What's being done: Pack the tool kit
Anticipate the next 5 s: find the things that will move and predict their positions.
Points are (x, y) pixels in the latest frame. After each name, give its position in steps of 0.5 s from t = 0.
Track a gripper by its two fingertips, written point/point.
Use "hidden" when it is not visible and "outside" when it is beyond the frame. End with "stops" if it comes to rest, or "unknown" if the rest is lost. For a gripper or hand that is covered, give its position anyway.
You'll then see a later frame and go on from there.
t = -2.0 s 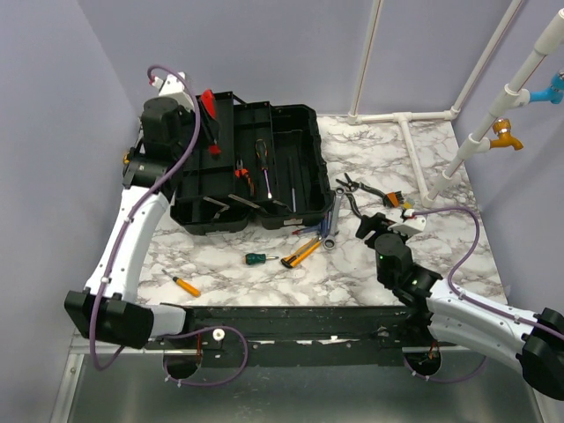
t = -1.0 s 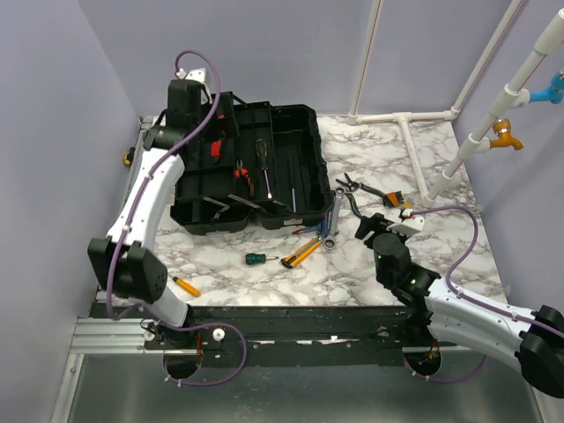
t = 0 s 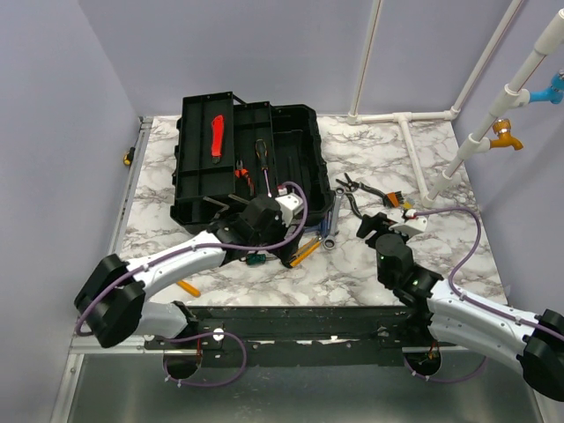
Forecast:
yellow utility knife: (301, 252) (301, 252) (302, 251) (300, 232) (268, 169) (222, 112) (229, 121) (226, 129) (214, 130) (212, 131) (220, 133)
robot's left gripper: (276, 232)/(297, 248) (293, 245)/(311, 261) (300, 256)/(303, 260) (303, 247)/(307, 251) (258, 172)/(265, 174) (216, 115)/(223, 113) (229, 125)/(233, 122) (225, 131)/(229, 128) (208, 136)/(213, 133) (215, 131)/(221, 128) (218, 134)/(223, 132)

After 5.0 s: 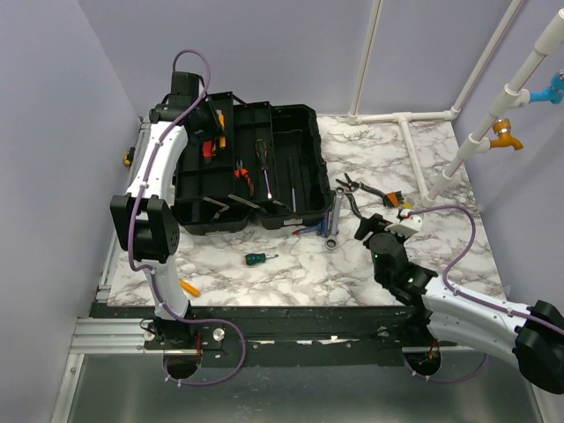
stubby green screwdriver: (260, 258) (260, 258) (260, 258) (260, 258) (260, 258) (261, 259) (263, 259) (267, 256) (265, 215) (275, 175) (291, 172)
robot's left gripper: (218, 136)/(224, 133) (213, 134)/(233, 127) (226, 165)/(254, 166) (240, 211)/(267, 219) (252, 241)/(275, 252) (254, 256)/(275, 263) (263, 262)/(272, 265) (270, 256)/(275, 258) (264, 216)/(269, 218) (269, 177)/(275, 177) (293, 171)/(299, 171)

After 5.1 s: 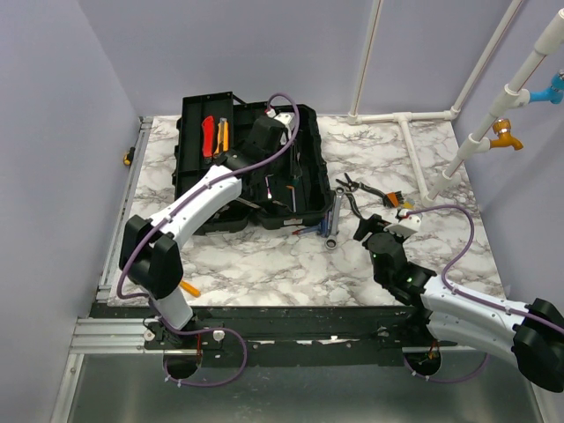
silver wrench: (335, 219) (335, 219) (335, 219) (335, 219) (335, 218) (334, 216) (340, 208) (358, 189) (332, 170) (302, 157) (300, 167)
robot's left gripper: (294, 171)/(299, 172) (281, 164)/(305, 168) (264, 176)/(290, 183) (257, 223)/(279, 237) stops
robot's right gripper: (364, 218)/(384, 226) (363, 219)/(383, 227) (359, 220)/(378, 226) (355, 207)/(369, 215) (339, 219)/(349, 226) (332, 215)/(333, 217) (339, 218)/(339, 218) (362, 196)/(362, 197) (328, 158)/(328, 158) (300, 158)/(300, 158) (288, 161)/(306, 162)

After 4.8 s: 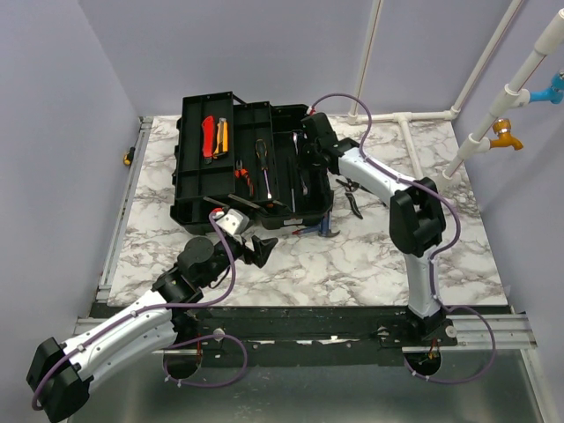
silver wrench: (300, 164) (298, 173) stops
blue and red screwdriver: (324, 222) (324, 222) (324, 222) (324, 222) (325, 222) (326, 221) (338, 206) (352, 188) (334, 169) (301, 153) (271, 142)
robot's left gripper: (254, 222)/(277, 237) (255, 222)/(277, 238) (255, 222)/(277, 238) (255, 222)/(277, 237) (254, 221)/(276, 237) (255, 222)/(277, 238) (255, 222)/(277, 238) (255, 221)/(277, 237) (254, 221)/(277, 237) (254, 221)/(276, 237) (233, 204)/(260, 214)
robot's right gripper: (296, 165)/(300, 165) (301, 157)/(320, 159) (346, 184)/(363, 188) (343, 220)/(359, 226) (327, 227)/(342, 230) (323, 224)/(336, 225) (335, 222)/(341, 223) (358, 209)/(363, 211) (333, 185)/(338, 185) (305, 173)/(310, 173) (278, 158)/(283, 158)

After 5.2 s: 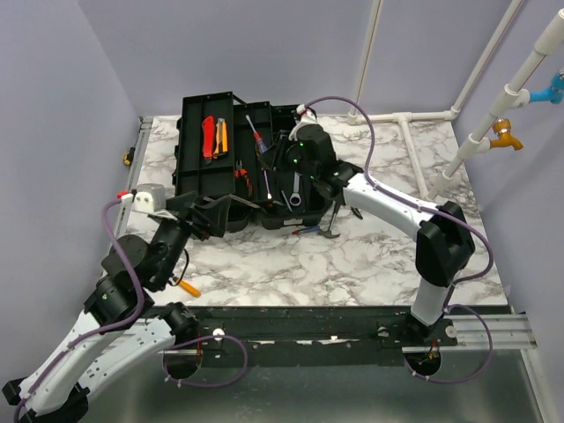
blue and red screwdriver: (256, 136) (248, 143) (227, 133) (206, 124) (195, 125) (191, 144) stops
robot's left gripper: (198, 192)/(229, 196) (174, 206)/(208, 208) (146, 212)/(183, 215) (130, 221)/(166, 220) (132, 221)/(169, 220) (131, 221)/(168, 220) (150, 213)/(187, 213) (196, 200)/(232, 201) (171, 182)/(202, 171) (165, 198)/(174, 177) (171, 203)/(172, 182)
robot's right gripper: (261, 157)/(266, 158) (252, 162)/(257, 163) (215, 135)/(221, 136) (197, 148)/(202, 150) (190, 139)/(200, 144) (196, 140)/(209, 145) (241, 132)/(256, 135) (313, 171)/(328, 174) (321, 188)/(336, 190) (325, 191)/(341, 194) (318, 199)/(333, 202)

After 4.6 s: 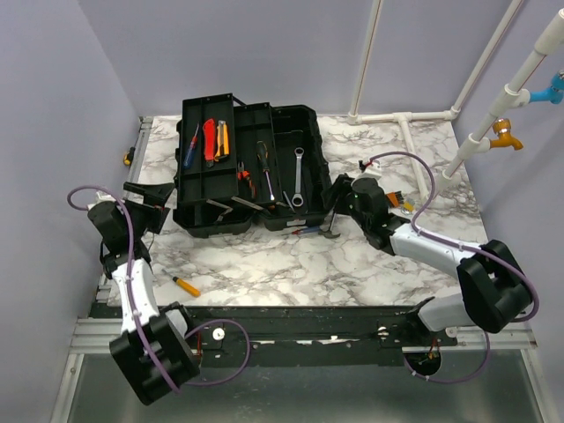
red utility knife: (209, 142) (209, 142) (209, 142) (209, 142) (209, 142) (210, 142) (213, 144) (219, 142) (217, 145) (187, 172) (173, 174)
yellow utility knife: (222, 141) (222, 141) (222, 141) (222, 141) (222, 141) (223, 141) (226, 142) (233, 140) (230, 143) (198, 171) (184, 173)
silver wrench: (298, 177) (298, 177) (298, 177) (298, 177) (298, 177) (298, 177) (297, 178) (295, 179) (288, 182) (273, 190) (265, 188)
black toolbox: (252, 167) (252, 167) (252, 167) (252, 167) (252, 167) (251, 168) (249, 170) (246, 168) (240, 172) (224, 195) (217, 196)
orange-handled pliers: (246, 180) (246, 180) (246, 180) (246, 180) (246, 180) (248, 180) (252, 182) (259, 183) (250, 189) (228, 208) (218, 207)
black and yellow screwdriver: (266, 170) (266, 170) (266, 170) (266, 170) (266, 170) (267, 170) (270, 171) (272, 170) (265, 174) (242, 192) (233, 192)
orange screwdriver: (182, 284) (182, 284) (182, 284) (182, 284) (182, 284) (182, 284) (182, 284) (182, 284) (182, 284) (175, 295) hidden
robot's left gripper: (167, 204)/(172, 182) (171, 204)/(172, 182) (173, 211)/(176, 189) (170, 211)/(174, 190) (179, 203)/(185, 192) (183, 198)/(186, 196) (178, 199)/(182, 198) (177, 192)/(182, 190) (202, 151)/(202, 151) (203, 152)/(206, 152) (160, 179)/(179, 169)
robot's right gripper: (324, 192)/(340, 195) (316, 199)/(331, 201) (315, 198)/(328, 201) (315, 198)/(328, 201) (317, 198)/(328, 201) (319, 197)/(328, 200) (320, 197)/(330, 199) (319, 197)/(329, 199) (311, 200)/(322, 201) (299, 206)/(310, 206) (294, 198)/(305, 200)

